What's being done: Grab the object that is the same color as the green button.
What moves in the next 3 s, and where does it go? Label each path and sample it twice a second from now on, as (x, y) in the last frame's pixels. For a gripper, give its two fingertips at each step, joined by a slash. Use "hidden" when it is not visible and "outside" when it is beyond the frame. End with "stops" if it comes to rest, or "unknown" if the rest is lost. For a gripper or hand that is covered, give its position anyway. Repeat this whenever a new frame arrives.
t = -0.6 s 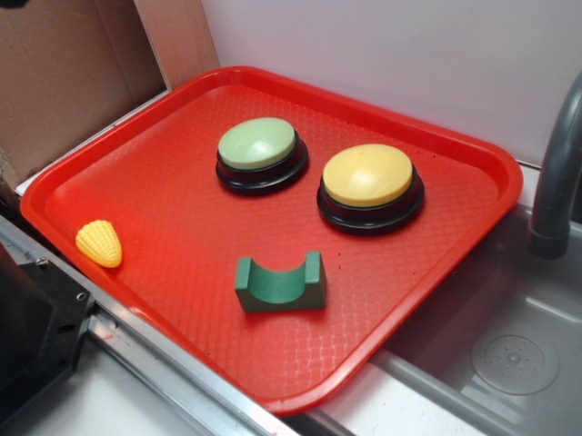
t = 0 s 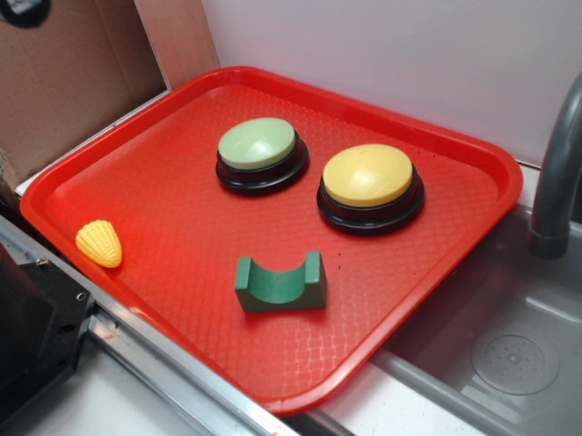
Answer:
green arch block: (281, 284) (281, 284) (282, 283) (285, 281) (293, 276) (235, 230) (146, 126)
robot's right gripper: outside/(47, 20) (149, 100)/(169, 152) (266, 197)/(272, 258) (306, 263)/(307, 325) (326, 270)/(326, 319) (275, 230)/(283, 276) (189, 121)/(209, 150)

